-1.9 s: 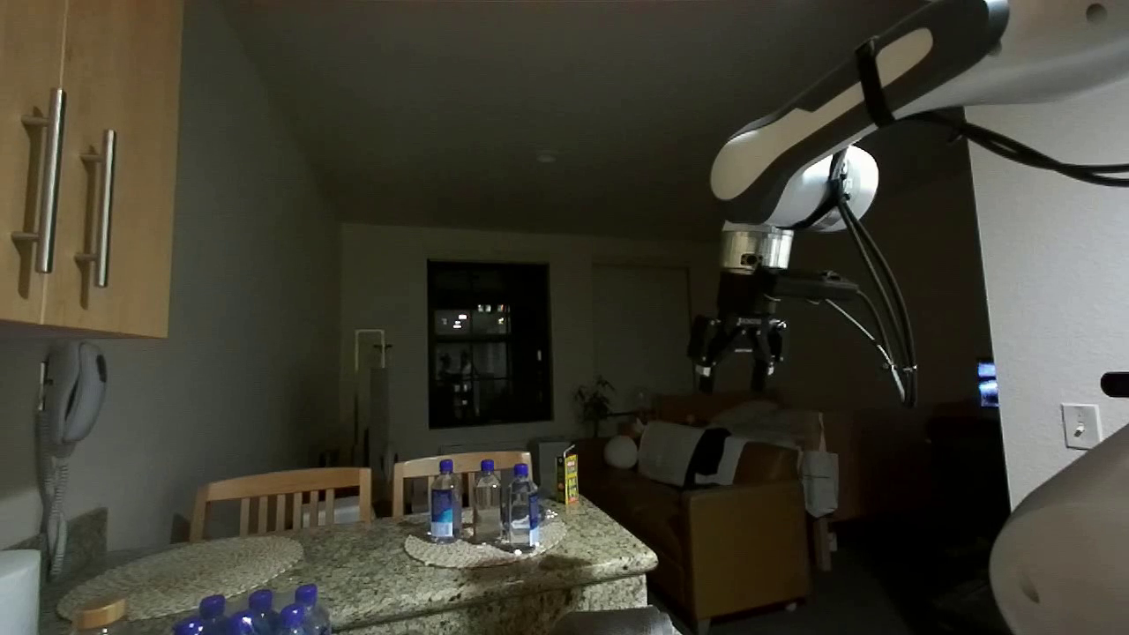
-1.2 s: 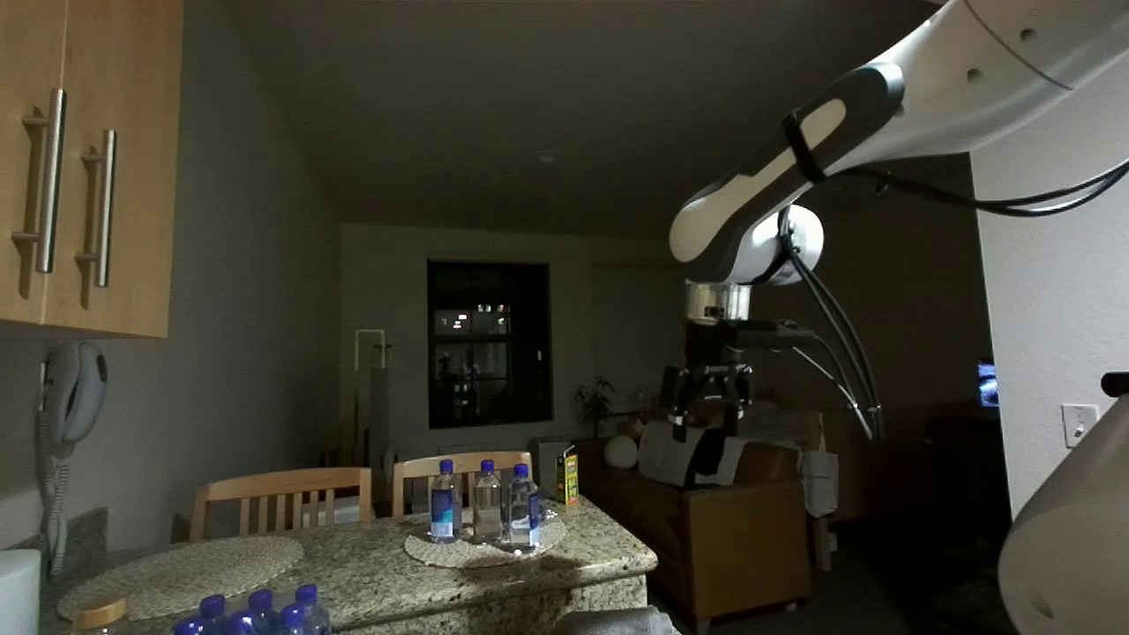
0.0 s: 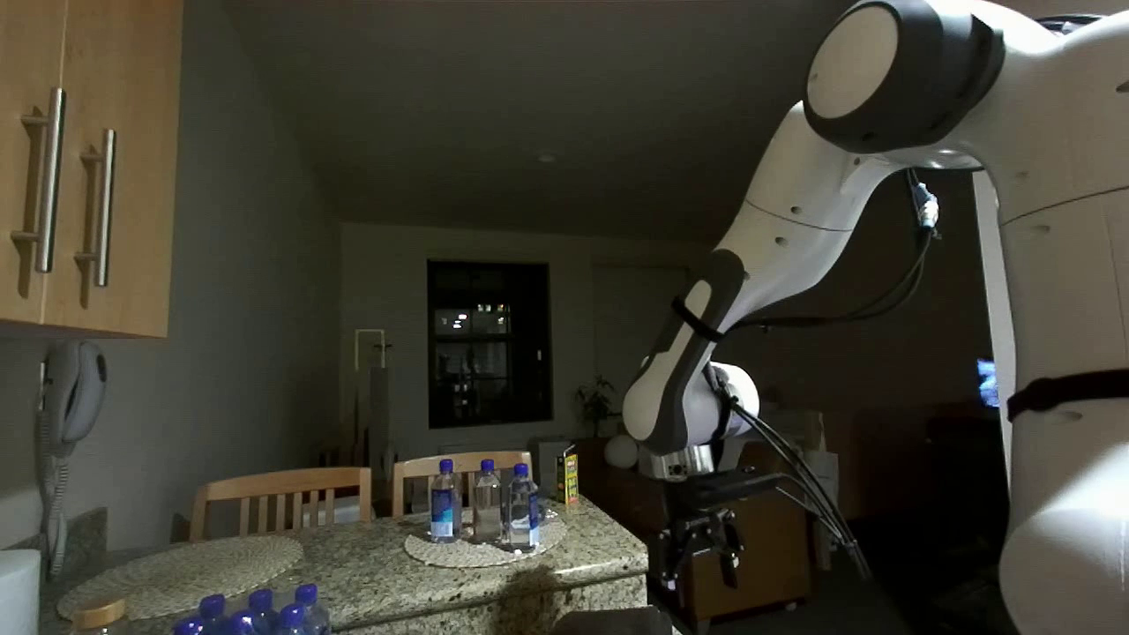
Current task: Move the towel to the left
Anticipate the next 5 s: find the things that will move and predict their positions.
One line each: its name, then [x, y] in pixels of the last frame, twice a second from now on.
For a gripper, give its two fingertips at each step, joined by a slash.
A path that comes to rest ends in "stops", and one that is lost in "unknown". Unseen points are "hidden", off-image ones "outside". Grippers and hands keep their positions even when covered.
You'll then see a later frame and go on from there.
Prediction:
gripper: [730, 586]/[681, 605] [739, 610]/[690, 631] outside outside outside [701, 625]/[653, 604] [694, 630]/[647, 602] [676, 630]/[630, 597] outside/[624, 605] outside/[621, 607] [645, 633]/[624, 615]

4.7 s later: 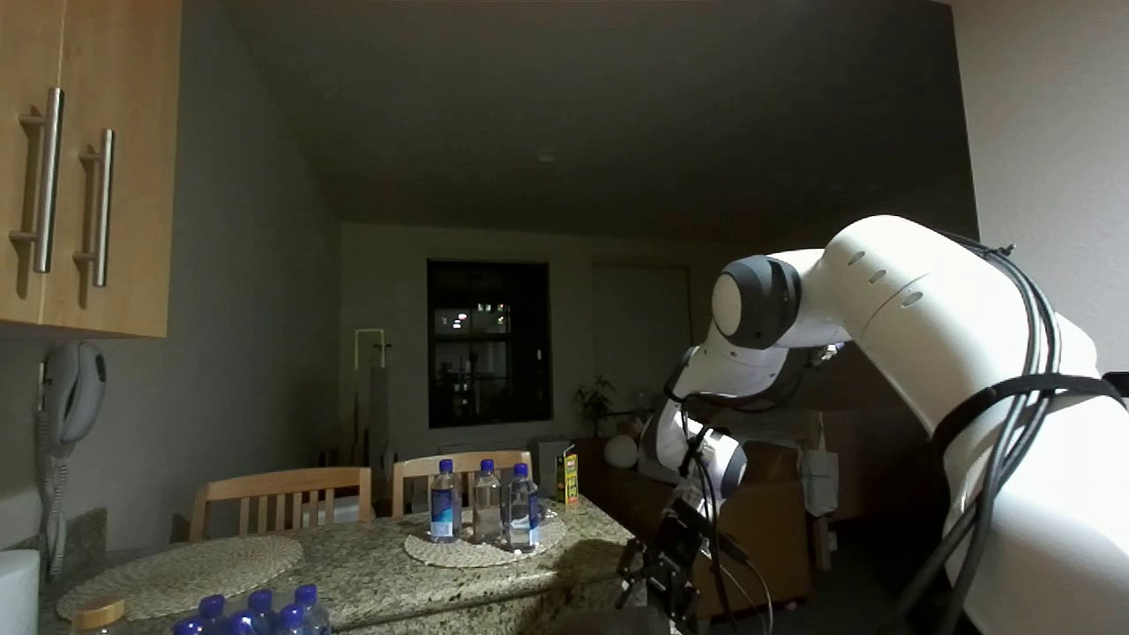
grey towel: [614, 624] [616, 624] [624, 619] [623, 608] [614, 600] [602, 596] [566, 610] [536, 621] hidden hidden hidden
gripper: outside/[621, 610] [641, 628]/[627, 616] [640, 601]/[636, 597] [625, 579]/[622, 575] [608, 552]/[605, 548] [587, 550]/[583, 547] [548, 579]/[543, 576] outside outside outside outside

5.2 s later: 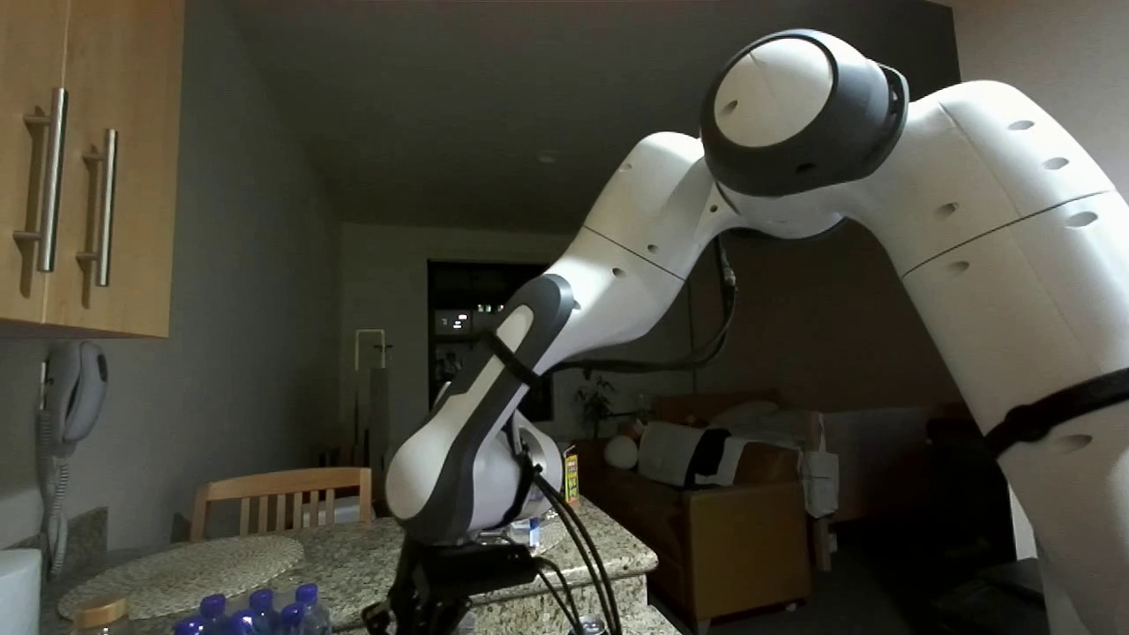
gripper: outside outside outside outside outside outside outside [440, 623]/outside [435, 603]/[358, 626] [435, 590]/[356, 609] [437, 593]/[357, 612]

